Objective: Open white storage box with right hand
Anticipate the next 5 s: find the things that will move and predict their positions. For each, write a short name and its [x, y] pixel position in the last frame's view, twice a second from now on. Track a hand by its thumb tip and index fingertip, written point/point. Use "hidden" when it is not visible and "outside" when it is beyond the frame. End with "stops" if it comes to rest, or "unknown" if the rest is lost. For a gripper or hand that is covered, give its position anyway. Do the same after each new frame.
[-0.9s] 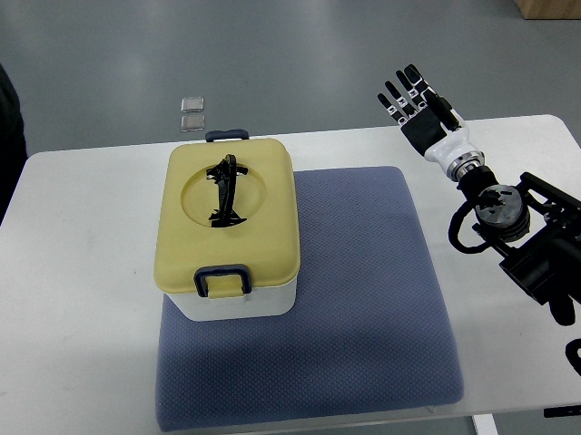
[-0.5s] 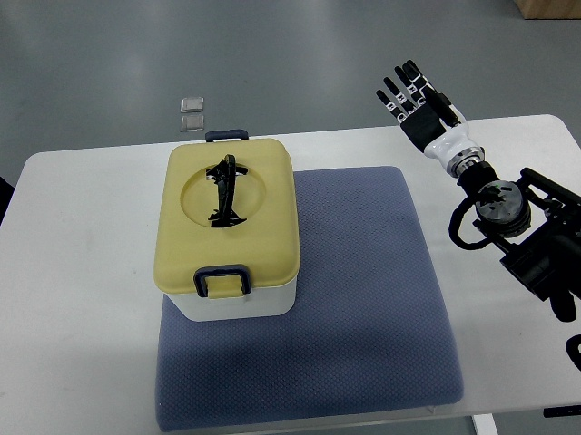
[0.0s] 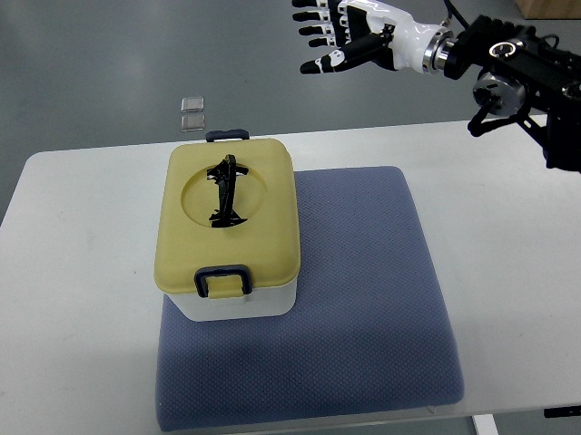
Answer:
yellow box lid with black handle: [228, 214] [228, 214] [228, 214] [228, 214] [228, 166] [306, 163] [434, 189] [417, 215] [399, 242] [383, 267] [383, 267]
right white and black robot hand: [302, 69]/[293, 4] [292, 130]/[212, 90] [275, 175]/[196, 157] [251, 186]/[212, 182] [238, 125]/[209, 126] [311, 122]/[287, 126] [441, 157]/[416, 161] [429, 175]/[391, 158] [417, 193]/[366, 155] [406, 199]/[345, 139] [416, 50]/[382, 26]

